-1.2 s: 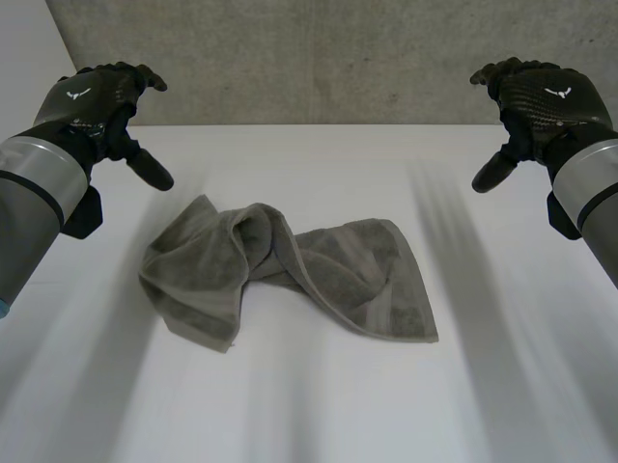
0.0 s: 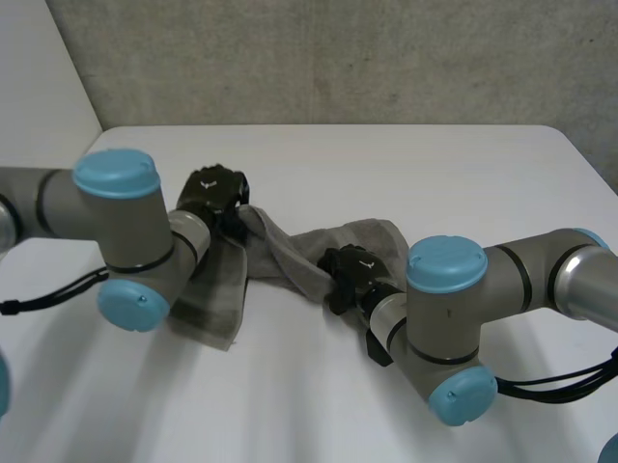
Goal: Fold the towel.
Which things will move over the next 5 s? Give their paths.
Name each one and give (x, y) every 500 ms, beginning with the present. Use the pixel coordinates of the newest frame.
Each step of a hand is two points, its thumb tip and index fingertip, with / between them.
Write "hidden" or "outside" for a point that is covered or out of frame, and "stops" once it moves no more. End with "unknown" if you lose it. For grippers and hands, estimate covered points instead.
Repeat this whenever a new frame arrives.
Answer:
gray towel: (287, 272) (306, 259) (325, 246) (323, 203) (317, 215) (329, 244) (328, 243) (334, 246) (345, 244) (344, 232) (340, 249)
left hand: (242, 235)/(245, 205) (236, 231)/(239, 201) (229, 227)/(233, 198) (208, 180)/(214, 147) (199, 226)/(208, 195) (201, 267)/(209, 238) (185, 260)/(191, 230) (187, 254)/(198, 226) (186, 261)/(196, 235) (163, 237)/(174, 212) (160, 250)/(170, 225)
right hand: (332, 303)/(323, 269) (381, 258)/(372, 231) (430, 213)/(421, 194) (431, 182)/(420, 163) (430, 228)/(418, 211) (454, 275)/(441, 259) (477, 279)/(465, 258) (462, 322)/(445, 280) (504, 277)/(491, 256) (519, 250)/(507, 232) (507, 311)/(486, 256)

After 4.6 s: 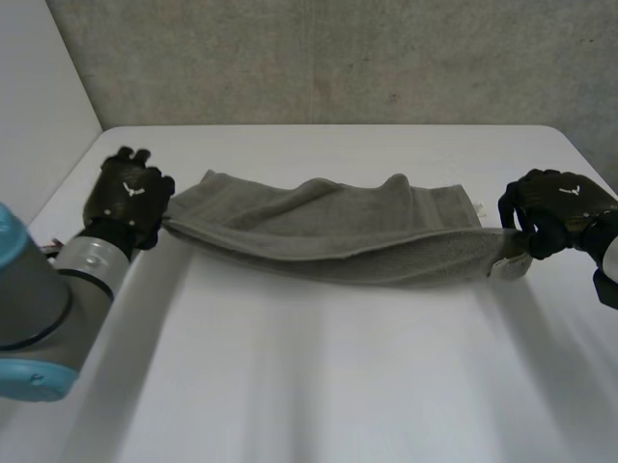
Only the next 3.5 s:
gray towel: (343, 230) (340, 254) (337, 240) (333, 226) (309, 163) (307, 174) (326, 225) (341, 266)
left hand: (157, 231)/(169, 205) (160, 255)/(170, 230) (145, 229)/(152, 202) (130, 204)/(133, 174) (123, 147)/(128, 117) (136, 171)/(143, 142) (137, 201)/(145, 177) (138, 225)/(147, 205)
right hand: (520, 245)/(509, 228) (503, 328)/(480, 263) (504, 283)/(486, 240) (505, 238)/(491, 217) (486, 169)/(474, 148) (466, 189)/(455, 170) (495, 214)/(482, 196) (519, 234)/(504, 217)

